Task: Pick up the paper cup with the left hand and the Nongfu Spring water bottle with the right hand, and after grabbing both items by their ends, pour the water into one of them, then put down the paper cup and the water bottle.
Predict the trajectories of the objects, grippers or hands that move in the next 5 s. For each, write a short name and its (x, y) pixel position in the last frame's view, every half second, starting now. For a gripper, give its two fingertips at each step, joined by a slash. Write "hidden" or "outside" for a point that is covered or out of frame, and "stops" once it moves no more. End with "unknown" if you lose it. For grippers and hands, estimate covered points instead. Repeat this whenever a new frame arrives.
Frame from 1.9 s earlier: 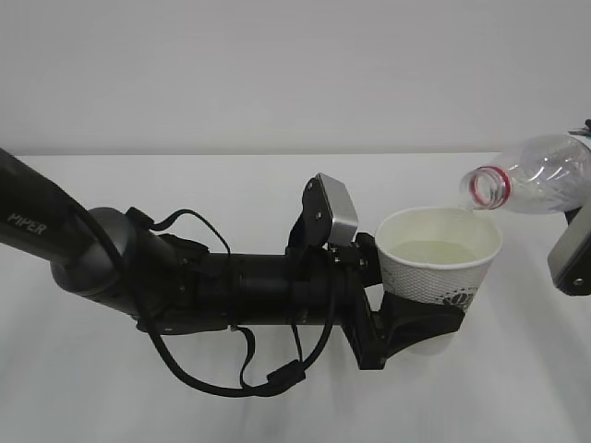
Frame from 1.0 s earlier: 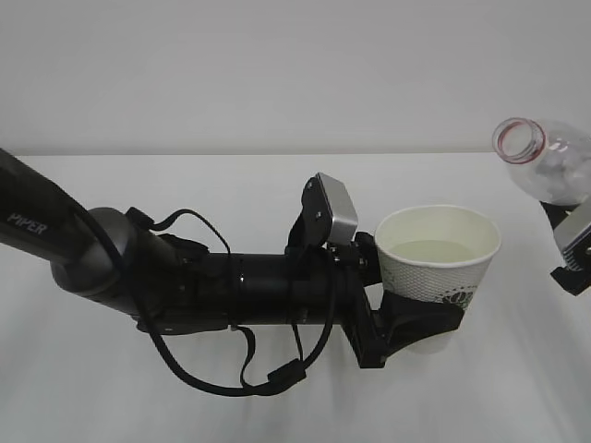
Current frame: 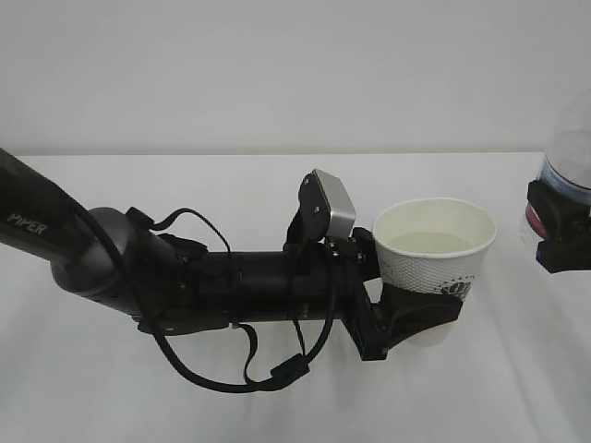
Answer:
clear water bottle with red label: (574, 180) (566, 183) (558, 187) (544, 177) (527, 163) (518, 162) (513, 168) (511, 168) (509, 168) (506, 170) (501, 172)
robot's right gripper: (531, 197)/(580, 180) (523, 217)/(569, 207) (513, 233)/(557, 224) (497, 207)/(538, 200) (484, 185)/(524, 178) (472, 182)/(509, 177) (471, 193)/(508, 187) (471, 194)/(508, 189) (467, 194)/(511, 187) (462, 194)/(508, 186) (462, 204)/(507, 196)

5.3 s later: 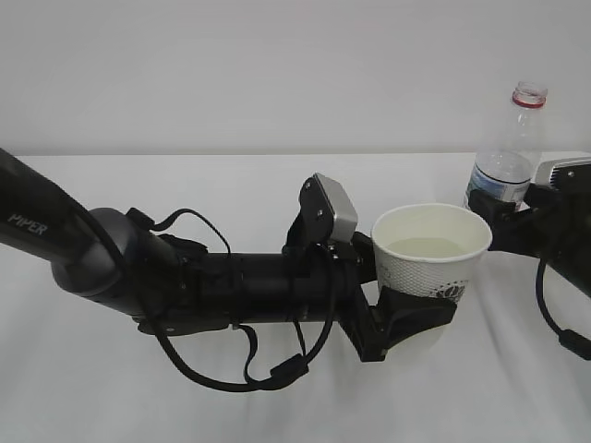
white paper cup: (429, 271) (427, 265) (425, 260) (393, 233) (353, 214) (310, 215) (273, 233) (253, 233) (223, 215) (188, 203) (166, 197)
robot's left gripper: (416, 266)/(443, 304) (415, 264)/(443, 301) (414, 258)/(442, 292) (393, 239)/(421, 268) (347, 209)/(371, 233) (306, 218)/(329, 239) (269, 229)/(292, 248) (249, 232)/(275, 248) (219, 216)/(250, 227) (177, 205)/(211, 207) (155, 202)/(191, 202)
robot's right gripper: (469, 205)/(516, 196) (488, 222)/(538, 213) (519, 224)/(574, 214) (536, 229)/outside stops

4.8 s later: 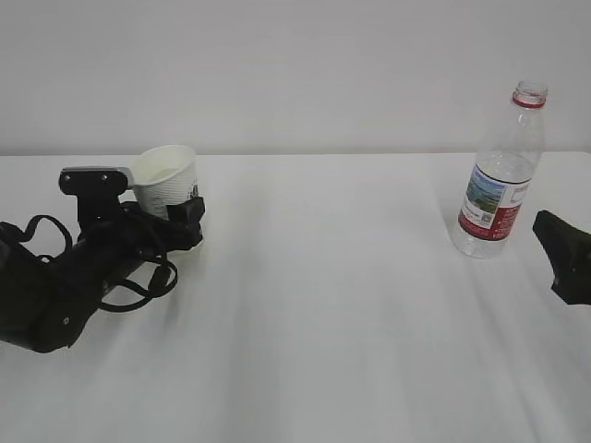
white paper cup: (170, 197) (161, 196) (160, 182) (162, 190) stops
robot's left gripper: (160, 203)/(196, 202) (150, 201)/(187, 201) (150, 188)/(187, 187) (151, 197)/(187, 196) (151, 197)/(187, 196) (147, 196)/(191, 195) (142, 203)/(189, 202) (138, 215)/(186, 216) (128, 224)/(177, 225) (129, 227)/(176, 232) (136, 189)/(181, 197)
robot's right gripper: (538, 230)/outside (538, 230)/outside (538, 230)/outside (538, 230)/outside (538, 230)/outside (538, 230)/outside (538, 230)/outside (538, 230)/outside (532, 243)/(587, 233) (531, 244)/(587, 234) (528, 204)/(583, 194)

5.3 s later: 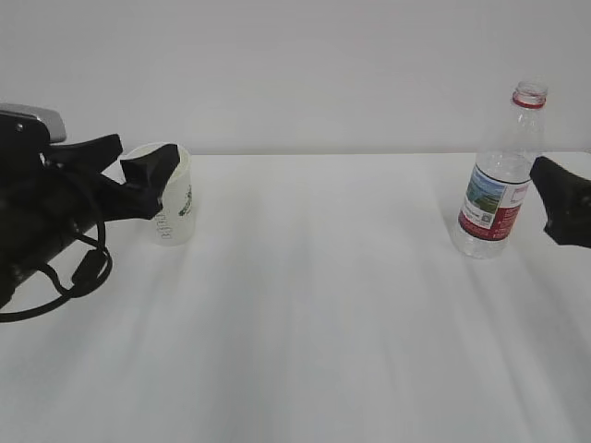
robot's left gripper: (121, 143)/(168, 150) (87, 107)/(139, 112) (44, 77)/(100, 79) outside/(52, 84) outside outside outside stops
robot's right gripper: (535, 176)/outside (587, 108)/outside outside outside outside stops

